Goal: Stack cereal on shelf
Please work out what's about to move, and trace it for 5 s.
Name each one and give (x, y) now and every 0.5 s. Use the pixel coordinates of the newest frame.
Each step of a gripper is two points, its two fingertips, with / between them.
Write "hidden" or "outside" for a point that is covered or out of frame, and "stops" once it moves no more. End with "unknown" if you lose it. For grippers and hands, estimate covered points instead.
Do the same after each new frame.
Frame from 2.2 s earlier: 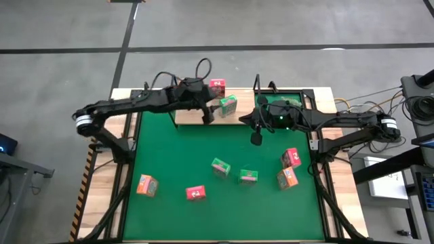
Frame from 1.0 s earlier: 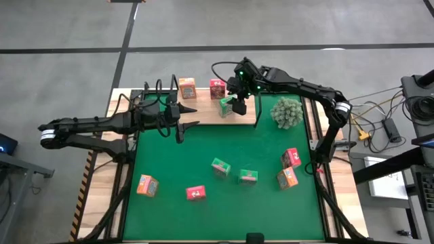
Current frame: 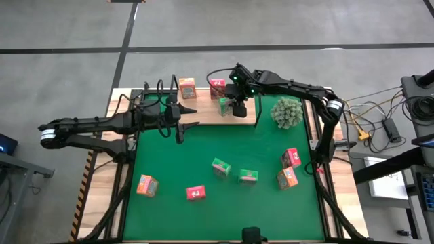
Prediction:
green cereal box: (227, 106) (231, 99) (236, 93) (240, 88) stops
robot's right gripper: (229, 105)/(229, 98) (234, 95)/(235, 89) (239, 86)/(241, 81) (239, 87)/(240, 82) (238, 88)/(239, 82) (239, 88)/(240, 82) (239, 88)/(241, 81) (239, 87)/(242, 80) (232, 76)/(233, 72) (231, 76)/(231, 76) (233, 80)/(233, 79)

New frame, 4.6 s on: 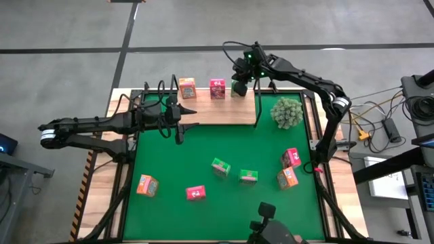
robot's right gripper: (231, 78)/(231, 78) (233, 80)/(233, 80) (234, 82)/(234, 82) (235, 85)/(235, 85) (236, 86)/(236, 85) (244, 87)/(244, 87) (246, 92)/(246, 91) (246, 88)/(246, 88) (246, 88)/(246, 88) (241, 93)/(241, 93) (235, 116)/(235, 116)

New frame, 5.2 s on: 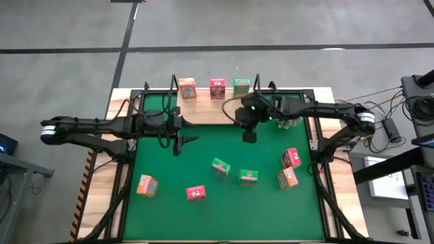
pink cereal box: (196, 194) (196, 194) (196, 194) (196, 194) (196, 194) (196, 194) (196, 194) (195, 194) (194, 194) (201, 184) (207, 156)
robot's left gripper: (198, 128)/(199, 137) (204, 138)/(204, 147) (205, 152)/(205, 162) (195, 178)/(197, 191) (196, 180)/(198, 197) (192, 186)/(194, 202) (194, 185)/(197, 201) (195, 187)/(197, 198) (193, 188)/(194, 196) (202, 182)/(201, 191) (207, 152)/(205, 161)

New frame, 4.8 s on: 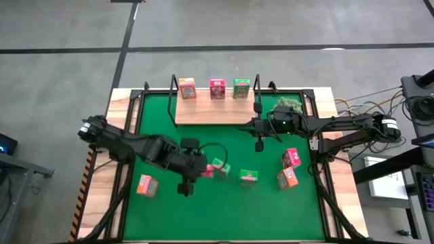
pink cereal box: (205, 171) (211, 135) (218, 103) stops
robot's left gripper: (203, 165)/(202, 174) (209, 129)/(208, 138) (214, 97)/(214, 105) (217, 97)/(216, 104) (216, 97)/(217, 104) (217, 96)/(217, 102) (216, 97)/(217, 103) (217, 97)/(217, 103) (217, 96)/(218, 103) (216, 94)/(217, 102) (217, 92)/(218, 101)

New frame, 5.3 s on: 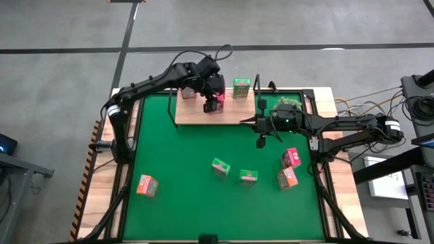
robot's left gripper: (220, 93)/(221, 102) (210, 99)/(211, 104) (203, 102)/(203, 103) (208, 101)/(208, 101) (207, 100)/(207, 100) (214, 111)/(214, 111) (230, 109)/(230, 109) (229, 103)/(229, 103) (229, 102)/(229, 102) (230, 95)/(230, 95) (224, 93)/(224, 93)
robot's right gripper: (239, 122)/(239, 122) (239, 122)/(239, 122) (239, 121)/(239, 120) (239, 119)/(239, 119) (239, 120)/(240, 119) (241, 113)/(241, 113) stops

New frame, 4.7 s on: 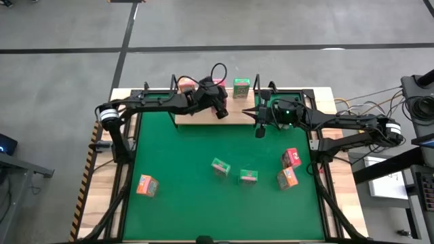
robot's left gripper: (226, 94)/(226, 94) (224, 93)/(224, 93) (202, 98)/(202, 98) (207, 102)/(207, 102) (209, 100)/(209, 100) (208, 98)/(208, 98) (211, 112)/(211, 112) (214, 106)/(214, 106) (214, 103)/(214, 103) (210, 106)/(210, 106) (210, 106)/(210, 106)

